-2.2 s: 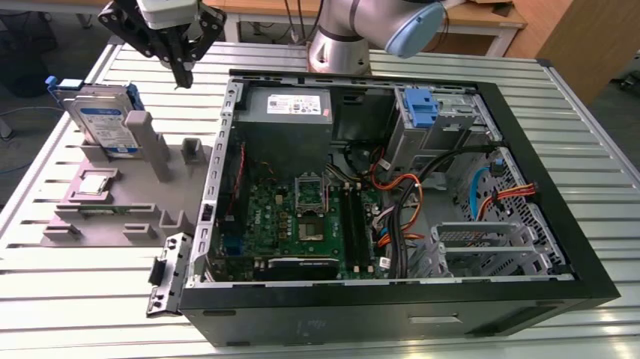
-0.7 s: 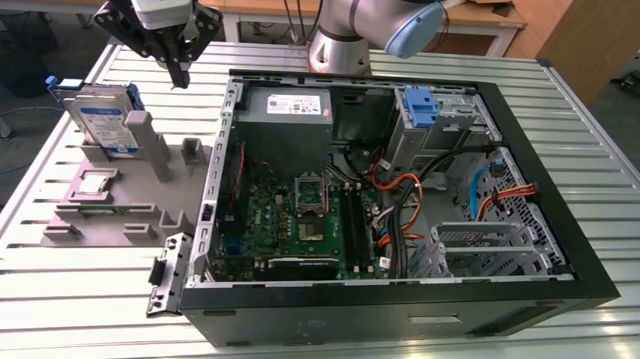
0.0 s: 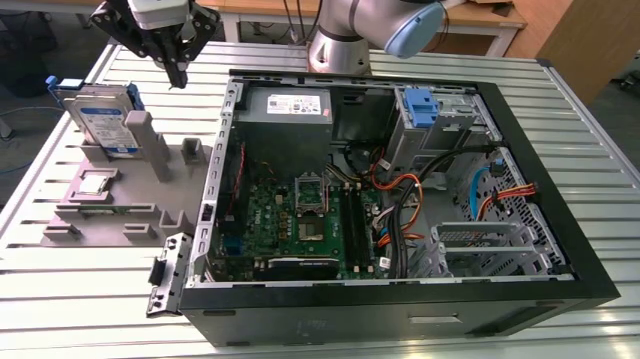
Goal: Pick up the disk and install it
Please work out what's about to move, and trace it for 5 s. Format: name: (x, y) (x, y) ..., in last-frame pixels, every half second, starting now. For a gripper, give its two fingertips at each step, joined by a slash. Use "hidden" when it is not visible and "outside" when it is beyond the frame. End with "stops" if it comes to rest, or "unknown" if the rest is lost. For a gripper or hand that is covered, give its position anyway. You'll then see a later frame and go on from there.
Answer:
gripper: (183, 89)/(183, 89) (173, 90)/(173, 90) (164, 90)/(163, 90) (163, 90)/(163, 90) (162, 90)/(162, 90) (154, 90)/(153, 90) (137, 89)/(137, 89) (125, 88)/(125, 88) (122, 83)/(121, 83) (113, 79)/(113, 79) (101, 78)/(101, 78)

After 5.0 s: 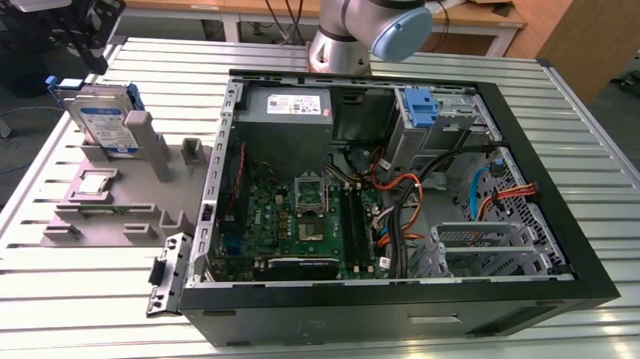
gripper: (101, 78)/(101, 78) (90, 77)/(89, 77) (79, 77)/(79, 77) (70, 76)/(70, 76) (66, 75)/(66, 75) (65, 76)/(64, 76) stops

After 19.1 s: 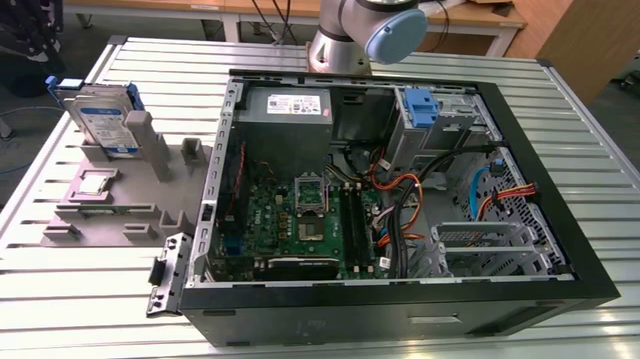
gripper: (59, 81)/(59, 81) (62, 81)/(62, 81) (65, 80)/(64, 81) (67, 79)/(64, 82) (70, 78)/(63, 86) (72, 77)/(60, 91) stops

